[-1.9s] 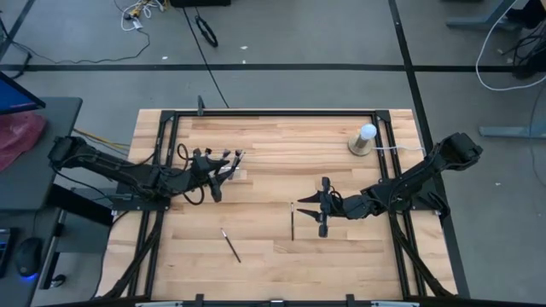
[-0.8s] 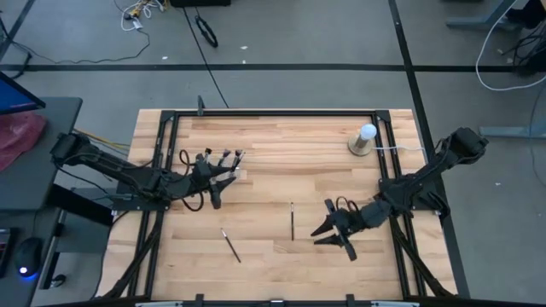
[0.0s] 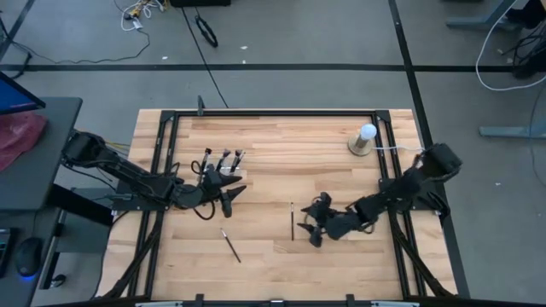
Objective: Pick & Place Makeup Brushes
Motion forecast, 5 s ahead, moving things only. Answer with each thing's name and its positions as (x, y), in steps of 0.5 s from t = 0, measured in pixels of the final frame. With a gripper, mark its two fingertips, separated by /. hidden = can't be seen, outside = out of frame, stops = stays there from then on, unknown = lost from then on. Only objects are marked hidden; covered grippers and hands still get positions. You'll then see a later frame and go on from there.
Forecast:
slim black makeup brush: (293, 221) (294, 220) (299, 215) (304, 213) (312, 229) (317, 238) (283, 225) (241, 206) hidden hidden hidden
robot's left gripper: (243, 178)/(247, 186) (242, 179)/(246, 188) (241, 183)/(244, 192) (262, 202)/(265, 212) (284, 225)/(285, 237) (303, 234)/(304, 246) (306, 243)/(306, 246) (280, 219)/(280, 220) (211, 161)/(212, 161) (201, 152)/(202, 152) (202, 161)/(203, 161)
robot's right gripper: (299, 224)/(302, 211) (290, 221)/(295, 209) (298, 213)/(299, 210) (300, 210)/(300, 210) (302, 228)/(302, 228) (307, 241)/(307, 240) (308, 242)/(308, 242) (311, 241)/(309, 233) stops

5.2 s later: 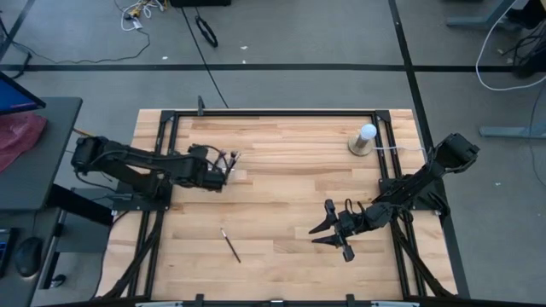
slim black makeup brush: (231, 246) (231, 246) (231, 246) hidden (231, 245) (230, 244) (229, 242) (229, 242) (247, 238) (279, 236) (291, 242)
robot's left gripper: (198, 160)/(200, 161) (194, 152)/(205, 156) (246, 222)/(250, 229) (230, 244)/(238, 250) (225, 237)/(233, 241) (229, 234)/(232, 236) (230, 233)/(236, 239) (230, 236)/(231, 237) (249, 233)/(249, 234) (291, 237)/(291, 238) (296, 240)/(297, 241)
robot's right gripper: (312, 241)/(309, 234) (312, 242)/(309, 234) (312, 242)/(309, 235) (311, 242)/(309, 234) (311, 242)/(309, 235) (311, 242)/(309, 235) (311, 242)/(309, 235) (311, 242)/(309, 235) (310, 240)/(308, 233) (302, 235)/(302, 225) (305, 245)/(304, 236)

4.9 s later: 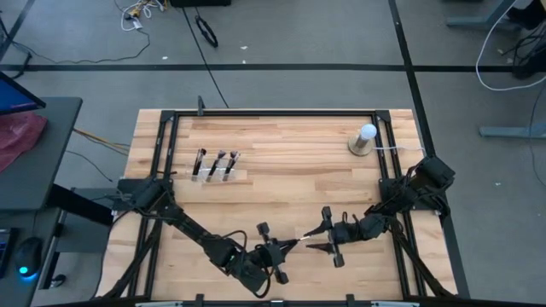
slim black makeup brush: (292, 241) (290, 243) (294, 240) (286, 238) (277, 235) (237, 194) (215, 164) stops
robot's left gripper: (296, 240)/(296, 242) (299, 239)/(300, 241) (299, 234)/(301, 241) (298, 232)/(300, 239) (287, 230)/(287, 231) (252, 188)/(253, 189) (226, 155)/(227, 156) (218, 157)/(219, 158) (217, 157)/(221, 160) (232, 156)/(237, 160) (245, 184)/(245, 184)
robot's right gripper: (305, 245)/(303, 235) (305, 243)/(304, 240) (304, 238)/(304, 237) (299, 238)/(299, 237) (302, 240)/(302, 235) (304, 242)/(304, 234) (304, 242)/(303, 234) (304, 242)/(303, 234) (304, 242)/(303, 234) (309, 241)/(308, 234) (331, 217)/(331, 216)

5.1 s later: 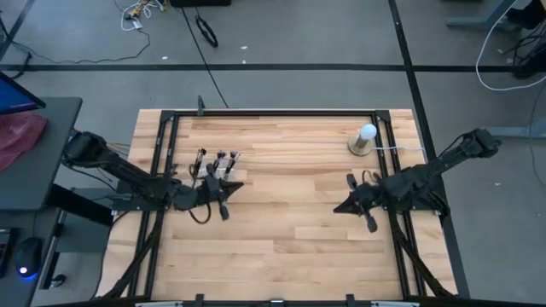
robot's left gripper: (244, 183)/(244, 183) (226, 171)/(226, 171) (215, 168)/(215, 168) (211, 167)/(211, 167) (210, 166)/(211, 167) (210, 165)/(210, 167) (210, 165)/(210, 167) (210, 165)/(210, 167) (210, 165)/(210, 167) (210, 165)/(210, 167) (213, 181)/(213, 182)
robot's right gripper: (333, 212)/(333, 212) (340, 190)/(340, 190) (338, 187)/(338, 187) (338, 179)/(338, 179) (337, 181)/(337, 179) (339, 179)/(339, 178) stops

